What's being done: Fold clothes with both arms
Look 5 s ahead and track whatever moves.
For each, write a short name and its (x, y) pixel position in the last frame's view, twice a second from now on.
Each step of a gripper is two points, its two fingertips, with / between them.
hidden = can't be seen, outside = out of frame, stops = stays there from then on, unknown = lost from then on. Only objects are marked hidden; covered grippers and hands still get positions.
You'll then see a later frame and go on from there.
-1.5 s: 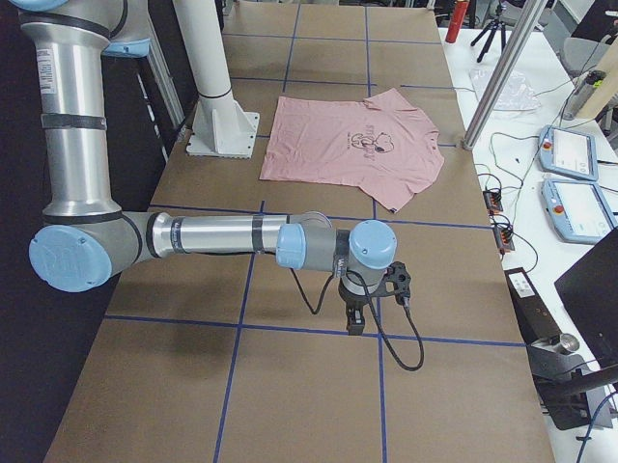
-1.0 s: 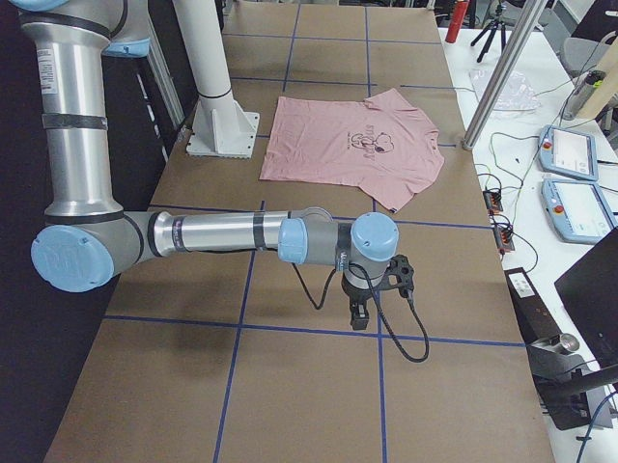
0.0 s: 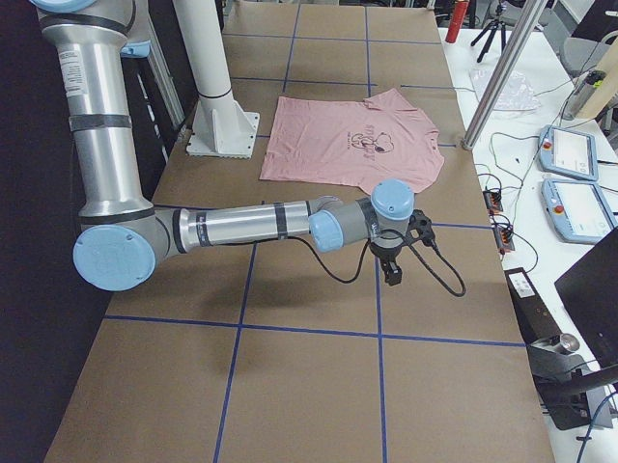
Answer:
robot's left gripper: outside outside/(376, 8) (384, 17)/(376, 24) stops
robot's right gripper: (375, 251)/(388, 280) (392, 213)/(400, 238) (396, 197)/(403, 218) (393, 198)/(398, 218) (390, 199)/(396, 218) (391, 203)/(395, 216) (395, 203)/(396, 205) (399, 188)/(399, 188) (398, 159)/(398, 159) (399, 154)/(400, 155) (403, 149)/(403, 150)

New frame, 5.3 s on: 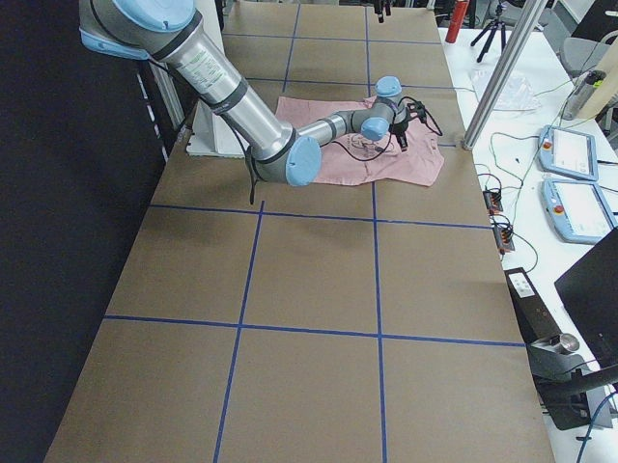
robot's left gripper: (387, 19)/(380, 26) (389, 27)/(385, 33) (394, 52)/(394, 60) (396, 76)/(397, 86) (395, 86)/(395, 95) (394, 87)/(394, 96) (394, 90)/(394, 96) (395, 93)/(395, 93) (395, 92)/(395, 93) (396, 114)/(396, 114) (398, 119)/(398, 119)
robot's right gripper: (403, 148)/(403, 150) (395, 137)/(398, 152) (385, 135)/(385, 152) (383, 142)/(382, 162) stops

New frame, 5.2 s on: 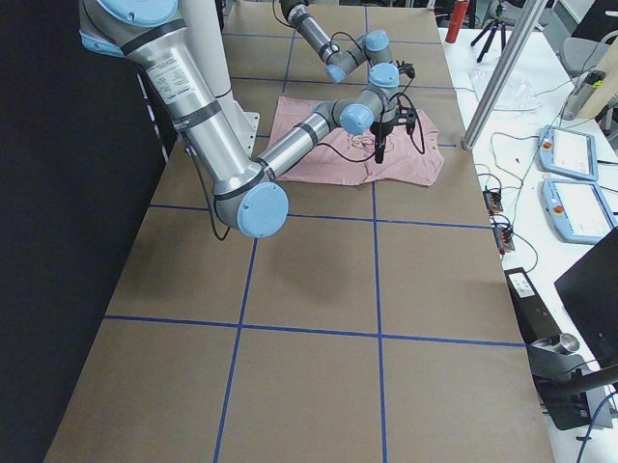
robot's left gripper: (397, 120)/(397, 120) (386, 114)/(389, 121) (365, 91)/(367, 99) (355, 76)/(354, 86) (353, 75)/(353, 85) (353, 75)/(353, 85) (353, 75)/(353, 85) (353, 75)/(353, 85) (354, 75)/(353, 85) (354, 76)/(353, 85) (336, 80)/(338, 89)
robot's right gripper: (380, 143)/(379, 163) (378, 141)/(376, 161) (341, 145)/(338, 165) (296, 143)/(290, 161) (280, 155)/(274, 172) (277, 168)/(271, 184) (273, 169)/(267, 184) (270, 168)/(265, 184) (268, 177)/(267, 179) (268, 173)/(268, 173) (270, 164)/(270, 164)

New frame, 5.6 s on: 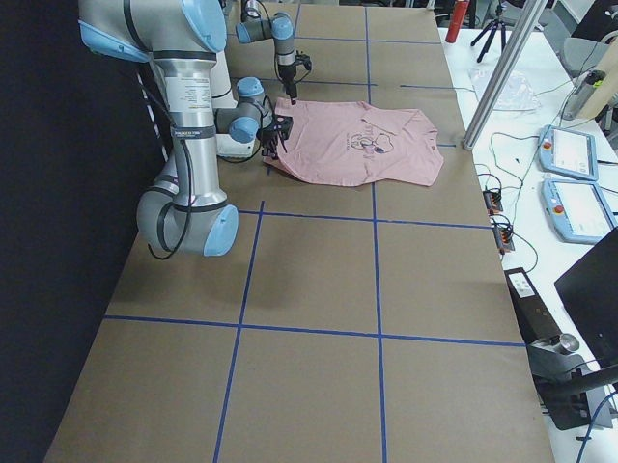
robot's left gripper: (289, 96)/(294, 106) (277, 99)/(282, 110) (277, 100)/(281, 110) (277, 100)/(282, 109) (277, 94)/(281, 103) (275, 94)/(279, 103) (274, 99)/(278, 108) (275, 99)/(279, 108) (276, 102)/(278, 107) stops

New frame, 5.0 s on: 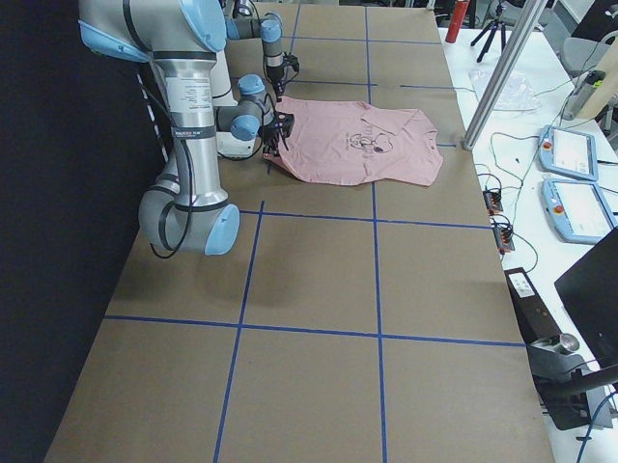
pink t-shirt: (351, 142) (340, 140) (329, 138) (323, 137) (332, 139) (341, 140) (352, 140) (355, 140) (359, 141) stops
robot's left gripper: (278, 103)/(279, 103) (277, 98)/(277, 99) (257, 87)/(257, 87) (253, 75)/(253, 75) (287, 78)/(287, 78) (326, 81)/(326, 81) (357, 83)/(357, 83) (371, 92)/(371, 92) (374, 95)/(374, 95) (374, 94)/(375, 96) (375, 83)/(378, 92)
robot's right gripper: (277, 156)/(277, 156) (275, 151)/(275, 152) (252, 148)/(252, 148) (242, 141)/(242, 141) (294, 138)/(294, 139) (338, 154)/(338, 155) (371, 158)/(371, 158) (398, 163)/(398, 164) (404, 158)/(404, 159) (404, 158)/(405, 163) (392, 152)/(394, 169)

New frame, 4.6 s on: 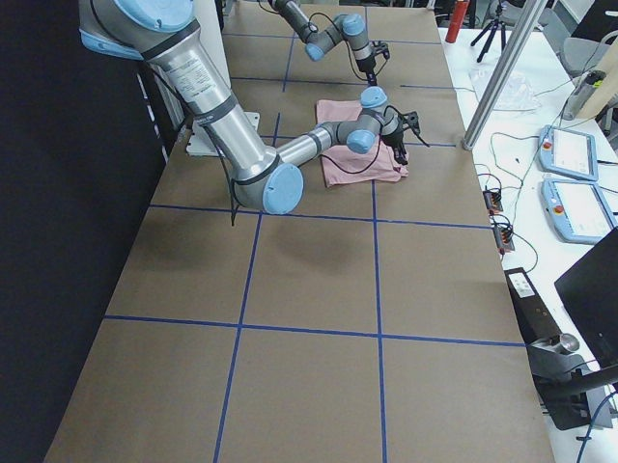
pink t-shirt: (360, 141) (360, 141) (360, 141) (360, 141) (360, 141) (360, 141) (358, 142) (352, 145) (346, 148) (335, 152) (323, 157)
robot's left gripper: (374, 92)/(376, 97) (374, 81)/(378, 90) (371, 73)/(375, 82) stops
robot's right gripper: (404, 156)/(405, 164) (384, 152)/(385, 170) (347, 157)/(345, 175) (335, 170)/(334, 186) (335, 174)/(333, 190) (334, 174)/(333, 189) (334, 181)/(334, 184) (333, 182)/(333, 182) (311, 184)/(311, 184) (267, 181)/(267, 181) (240, 171)/(239, 176)

